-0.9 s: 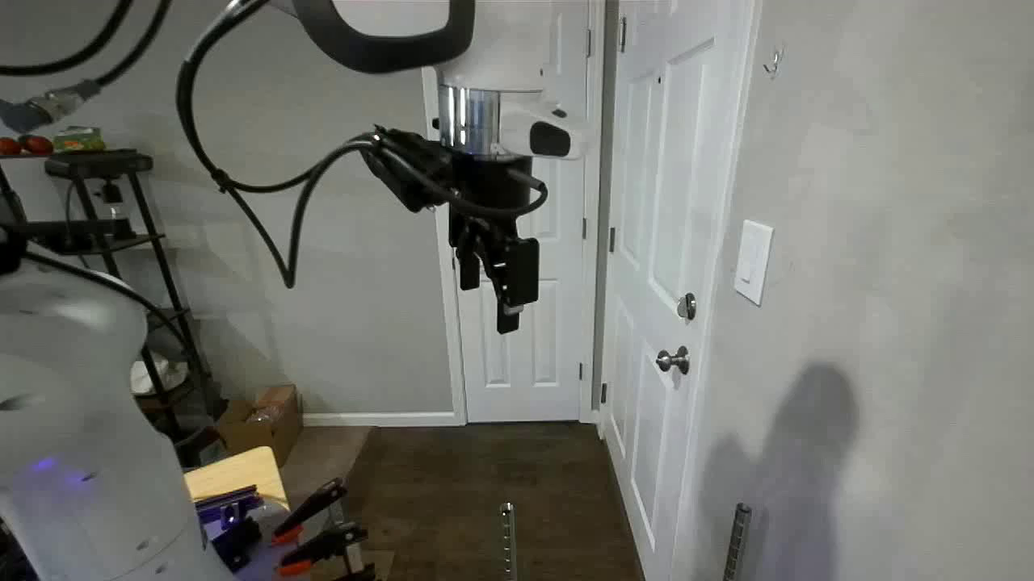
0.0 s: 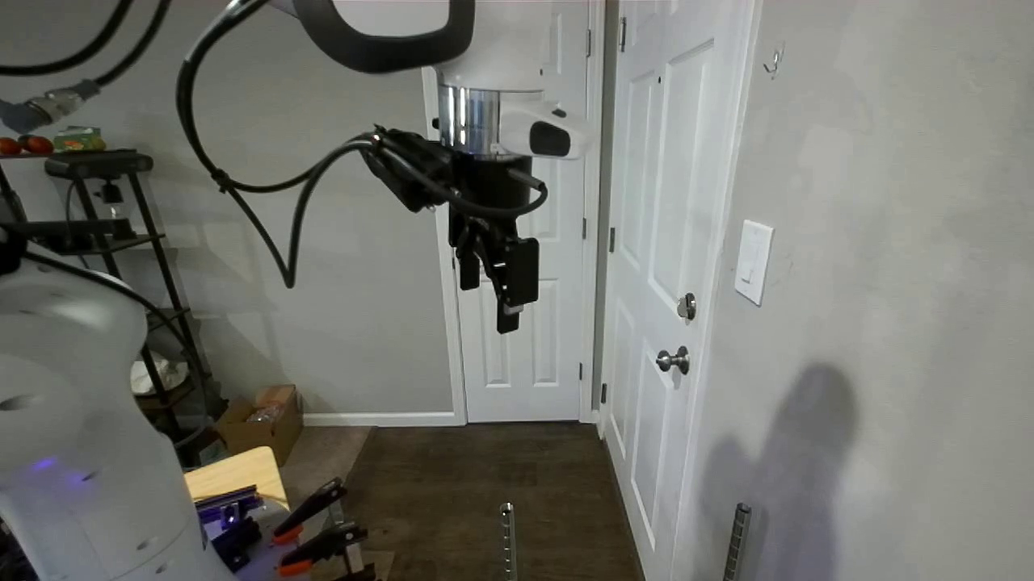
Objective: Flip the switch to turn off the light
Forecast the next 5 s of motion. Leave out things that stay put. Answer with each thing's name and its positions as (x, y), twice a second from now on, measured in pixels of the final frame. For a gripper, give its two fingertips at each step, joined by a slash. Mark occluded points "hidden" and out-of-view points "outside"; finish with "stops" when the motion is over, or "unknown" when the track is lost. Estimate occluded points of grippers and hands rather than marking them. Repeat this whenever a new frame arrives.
gripper: (506, 330)/(472, 292) (506, 331)/(472, 293) (546, 337)/(509, 302) (605, 317)/(563, 294) (643, 304)/(601, 290) (653, 303)/(611, 289) (653, 303)/(610, 289) (656, 299)/(614, 286) (664, 293)/(625, 280) (667, 288)/(645, 282) (679, 287)/(675, 287)

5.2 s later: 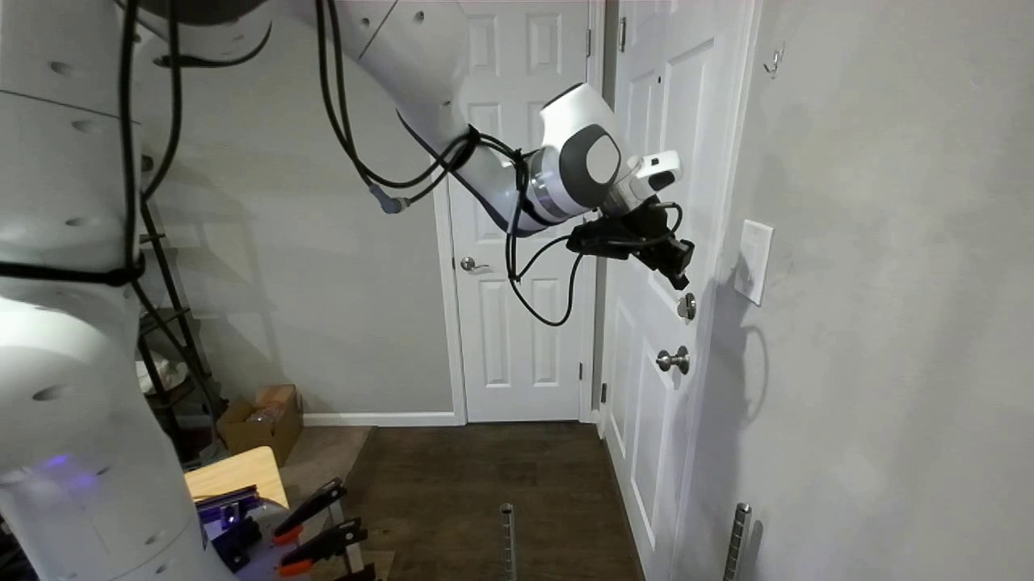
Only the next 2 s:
gripper: (684, 287)/(682, 286) (704, 285)/(702, 284) (717, 283)/(714, 283) (735, 283)/(733, 283) (747, 282)/(744, 282)

